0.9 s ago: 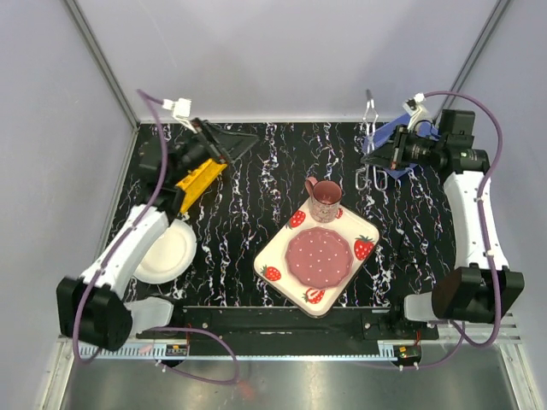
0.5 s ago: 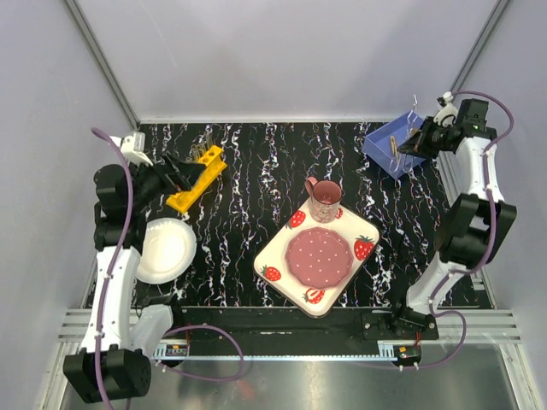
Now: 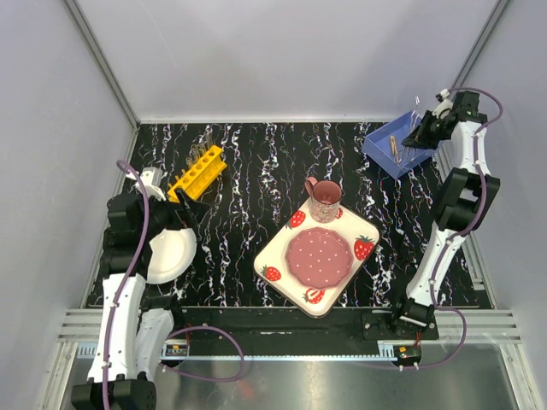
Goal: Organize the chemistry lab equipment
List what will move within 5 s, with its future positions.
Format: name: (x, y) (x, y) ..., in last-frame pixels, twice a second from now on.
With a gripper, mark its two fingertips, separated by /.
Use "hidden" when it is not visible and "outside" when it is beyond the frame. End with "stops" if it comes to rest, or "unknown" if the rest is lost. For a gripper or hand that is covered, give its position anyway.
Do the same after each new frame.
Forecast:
metal crucible tongs: (411, 137) (409, 140) (410, 140) (408, 141) (406, 144) (404, 147) (402, 147) stops
robot's left gripper: (185, 205)/(208, 205) (186, 207)/(209, 206) (186, 207)/(209, 206) (187, 207)/(210, 206) (188, 208)/(210, 207) (187, 208)/(210, 207) (184, 206)/(208, 206) (177, 212)/(203, 208) (190, 216)/(212, 212) (194, 219)/(215, 215) (194, 218)/(215, 215)
robot's right gripper: (403, 144)/(403, 144) (401, 150)/(401, 150) (402, 148)/(402, 148) (400, 149)/(401, 149) (400, 149)/(403, 152) (403, 141)/(415, 150) (413, 145)/(436, 150) (420, 198)/(450, 193) (431, 234)/(461, 232) (420, 230)/(438, 231) (419, 232)/(430, 235)

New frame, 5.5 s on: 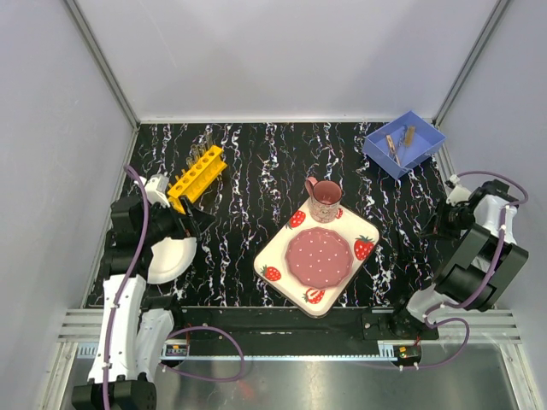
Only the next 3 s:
black wire tripod stand: (410, 250) (442, 202) (435, 154) (413, 138) (409, 144) stops
robot's left gripper: (194, 218)/(215, 217) (194, 216)/(215, 217) (194, 216)/(215, 216) (195, 217)/(216, 216) (196, 217)/(216, 217) (192, 216)/(213, 215) (157, 168)/(185, 167)
robot's right gripper: (421, 235)/(421, 235) (439, 208)/(439, 208) (438, 131)/(438, 131) (413, 126)/(413, 126) (407, 135)/(412, 136) (410, 127)/(437, 127) (436, 134)/(475, 139)

